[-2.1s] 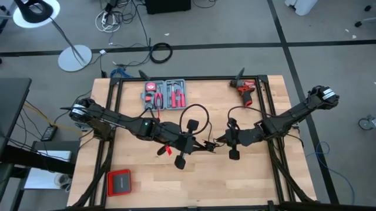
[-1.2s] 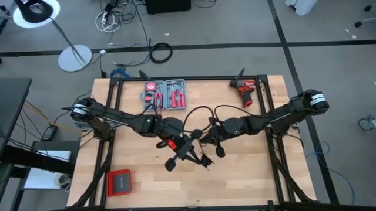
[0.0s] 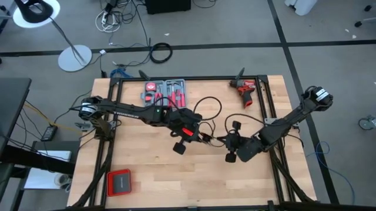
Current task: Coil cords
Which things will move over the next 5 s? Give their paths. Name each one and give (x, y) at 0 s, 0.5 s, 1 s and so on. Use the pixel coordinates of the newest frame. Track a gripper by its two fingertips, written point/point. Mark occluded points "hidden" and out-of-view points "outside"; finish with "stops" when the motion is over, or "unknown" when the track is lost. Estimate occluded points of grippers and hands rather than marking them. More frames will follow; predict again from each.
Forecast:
black cord spool: (205, 138) (205, 137) (206, 136) (206, 137) (207, 145) (210, 149) (214, 152) (218, 149) (223, 147) (226, 144) (225, 142)
robot's left gripper: (201, 142)/(201, 142) (192, 128)/(192, 128) (195, 125)/(195, 125) (203, 138)/(203, 138) (203, 146)/(203, 146) (202, 147)/(202, 147) (211, 156)/(211, 156) (221, 152)/(221, 152) (221, 149)/(221, 149) stops
robot's right gripper: (218, 139)/(218, 138) (223, 137)/(223, 137) (227, 136)/(228, 136) (213, 133)/(213, 132) (216, 139)/(216, 134) (224, 147)/(224, 140) (228, 138)/(228, 130) (233, 142)/(233, 135) (228, 143)/(228, 137) (225, 142)/(225, 137) (226, 140)/(226, 140)

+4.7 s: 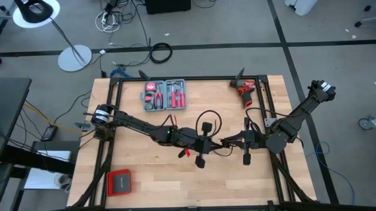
black cord spool: (226, 144) (224, 141) (219, 135) (213, 129) (210, 129) (205, 134) (197, 130) (190, 127) stops
robot's left gripper: (222, 147)/(222, 147) (219, 145)/(219, 145) (201, 132)/(201, 133) (170, 128)/(170, 128) (146, 120)/(146, 121) (144, 128)/(144, 129) (159, 132)/(159, 132) (178, 139)/(178, 140) (196, 140)/(196, 141) (199, 132)/(200, 137) (202, 132)/(204, 137)
robot's right gripper: (224, 140)/(225, 140) (228, 138)/(228, 138) (225, 132)/(225, 132) (218, 127)/(218, 127) (216, 126)/(216, 126) (208, 132)/(208, 132) (196, 129)/(196, 129) (191, 123)/(191, 123) (193, 120)/(193, 120) (194, 122)/(194, 122) (195, 122)/(195, 122)

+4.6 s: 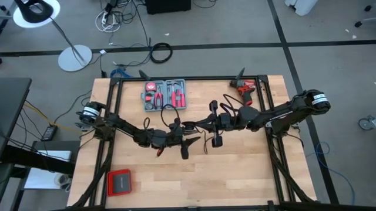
black cord spool: (189, 127) (190, 128) (191, 129) (191, 129) (191, 129) (192, 129) (194, 131) (196, 133) (197, 136) (197, 140) (197, 143)
robot's left gripper: (199, 131)/(200, 137) (204, 131)/(205, 136) (203, 128)/(205, 134) (204, 132)/(206, 138) (205, 127)/(207, 132) (207, 131)/(207, 131) (195, 134)/(195, 134) (191, 132)/(191, 132) (188, 129)/(188, 129) (189, 131)/(189, 131) (197, 136)/(197, 136)
robot's right gripper: (195, 123)/(195, 123) (196, 123)/(196, 123) (196, 126)/(196, 126) (196, 125)/(196, 125) (196, 125)/(196, 125) (196, 125)/(196, 125) (201, 128)/(201, 128) (201, 130)/(201, 130) (201, 134)/(201, 134) (201, 133)/(201, 133) (200, 140)/(200, 140)

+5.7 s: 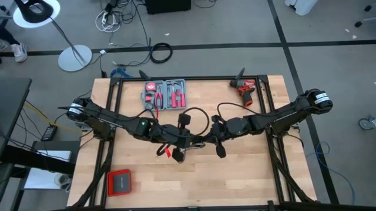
black cord spool: (198, 143) (198, 139) (198, 135) (198, 132) (198, 130) (199, 129) (203, 129) (209, 130) stops
robot's left gripper: (199, 137)/(198, 138) (195, 131)/(195, 133) (198, 129)/(198, 132) (202, 128)/(202, 132) (203, 129)/(203, 132) (197, 137)/(197, 141) (197, 150)/(198, 153) (196, 138)/(197, 142) (191, 133)/(193, 140) (188, 130)/(190, 136) (186, 132)/(187, 132)
robot's right gripper: (200, 140)/(200, 140) (201, 133)/(201, 133) (200, 132)/(200, 132) (200, 130)/(200, 130) (201, 129)/(201, 129) (202, 128)/(202, 128) (212, 127)/(212, 127) stops

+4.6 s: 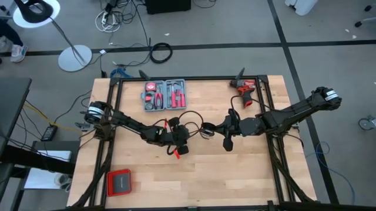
black cord spool: (207, 130) (209, 130) (210, 132) (211, 130) (213, 130) (210, 131) (205, 131) (203, 125) (197, 129) (192, 132) (190, 127)
robot's left gripper: (188, 130)/(190, 136) (186, 131)/(186, 131) (178, 125)/(178, 126) (180, 119)/(180, 119) (179, 118)/(179, 118) (186, 112)/(186, 112) (190, 110)/(190, 110) (195, 110)/(195, 110) (195, 111)/(195, 111) stops
robot's right gripper: (212, 129)/(212, 129) (212, 130)/(212, 130) (214, 131)/(214, 131) (217, 129)/(217, 129) (219, 129)/(219, 129) (216, 130)/(216, 130) (211, 131)/(211, 131) (207, 127)/(207, 127) (200, 128)/(200, 128) (197, 134)/(197, 134) (193, 130)/(193, 130)

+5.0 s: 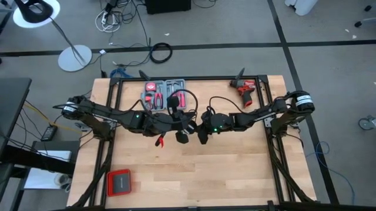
black cord spool: (190, 127) (189, 120) (189, 113) (189, 107) (189, 107) (190, 109) (191, 110) (191, 112) (192, 119) (196, 128) (198, 130)
robot's left gripper: (195, 113)/(195, 113) (198, 117)/(198, 117) (196, 125)/(196, 125) (193, 132)/(193, 132) (191, 134)/(191, 134) (192, 127)/(192, 127) (185, 125)/(185, 125) (174, 123)/(174, 123) (173, 119)/(173, 119) (179, 121)/(179, 121) (193, 128)/(193, 128)
robot's right gripper: (193, 129)/(193, 129) (192, 120)/(192, 120) (192, 116)/(192, 116) (191, 109)/(191, 109) (192, 107)/(192, 107) (192, 112)/(192, 112) (193, 112)/(193, 112) (193, 114)/(193, 114) (195, 121)/(195, 121) (199, 129)/(199, 129) (202, 129)/(202, 129)

